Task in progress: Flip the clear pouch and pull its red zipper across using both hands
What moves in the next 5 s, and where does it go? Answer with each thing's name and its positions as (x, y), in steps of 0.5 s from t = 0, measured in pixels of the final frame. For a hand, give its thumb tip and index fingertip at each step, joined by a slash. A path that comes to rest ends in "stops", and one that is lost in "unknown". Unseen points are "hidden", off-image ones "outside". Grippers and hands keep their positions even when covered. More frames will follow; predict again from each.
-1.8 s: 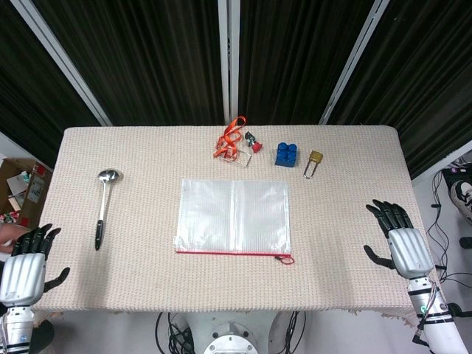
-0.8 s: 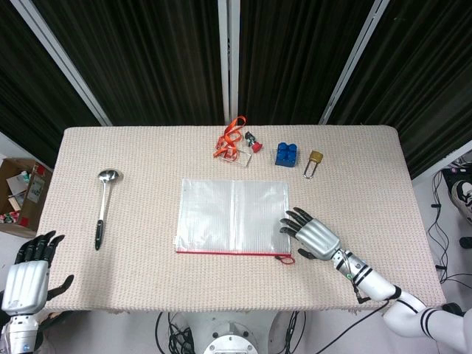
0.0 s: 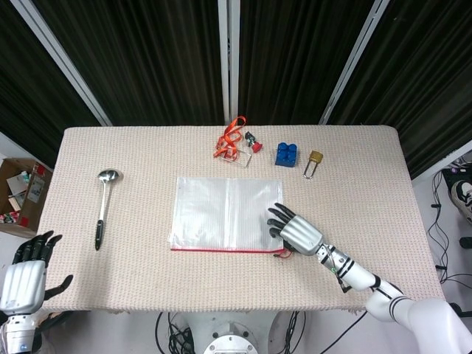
clear pouch with red zipper: (227, 215) (254, 215) (329, 200) (284, 224) (262, 231) (260, 232) (260, 232) (254, 198) (250, 194) stops
left robot hand: (71, 277)/(61, 236) (75, 272)/(66, 232) (83, 270)/(75, 229) (79, 272)/(71, 231) (78, 273)/(69, 232) (80, 273)/(73, 233) (83, 273)/(75, 232) (79, 273)/(71, 233) (78, 273)/(70, 233) (75, 275)/(66, 235) (74, 274)/(64, 235)
right robot hand: (281, 242)/(271, 234) (304, 219)/(299, 214) (338, 210)/(330, 205) (253, 236)/(243, 232) (213, 250)/(194, 246) (249, 268)/(217, 241) (269, 274)/(237, 239) (267, 232)/(235, 199) (232, 239)/(201, 220) (215, 239)/(192, 225) (200, 238)/(185, 229)

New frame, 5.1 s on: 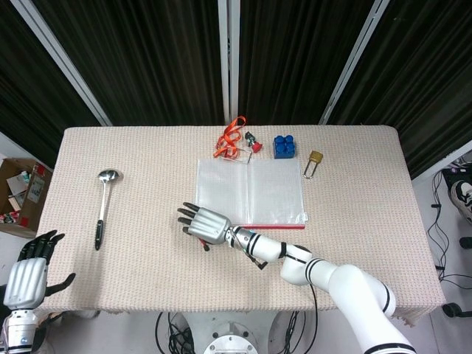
clear pouch with red zipper: (250, 194) (250, 194) (249, 197) (237, 207) (230, 213) (229, 213) (229, 213) (228, 214) (223, 215) (220, 215) (226, 218)
left robot hand: (74, 274)/(63, 235) (74, 274)/(63, 235) (101, 263)/(94, 222) (150, 252)/(155, 217) (176, 249)/(182, 221) (181, 249)/(184, 226) (182, 248)/(183, 228) (181, 247)/(182, 230) (178, 242)/(179, 235) (178, 239)/(178, 234) (177, 237)/(176, 231)
right robot hand: (198, 237)/(184, 230) (198, 241)/(183, 232) (189, 244)/(180, 237) (179, 249)/(169, 242) (175, 249)/(164, 241) (175, 245)/(163, 237) (174, 243)/(162, 235) (177, 244)/(165, 235) (195, 246)/(189, 240) (198, 246)/(193, 241) (192, 246)/(186, 241)

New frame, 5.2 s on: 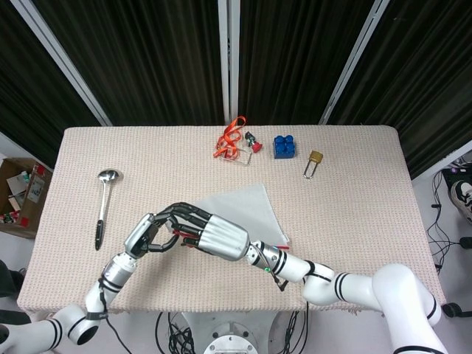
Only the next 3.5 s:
clear pouch with red zipper: (228, 220) (224, 220) (219, 220) (216, 221) (212, 220) (205, 214) (206, 210) (220, 205)
left robot hand: (176, 237)/(176, 229) (170, 232)/(171, 226) (165, 226)/(166, 221) (158, 221)/(158, 216) (147, 216)/(146, 210) (139, 211)/(138, 206) (141, 212)/(139, 206) (139, 232)/(136, 195)
right robot hand: (190, 246)/(184, 240) (194, 243)/(190, 238) (198, 243)/(194, 238) (215, 244)/(211, 239) (244, 250)/(239, 244) (264, 256)/(260, 251) (274, 255)/(268, 249) (311, 243)/(288, 204)

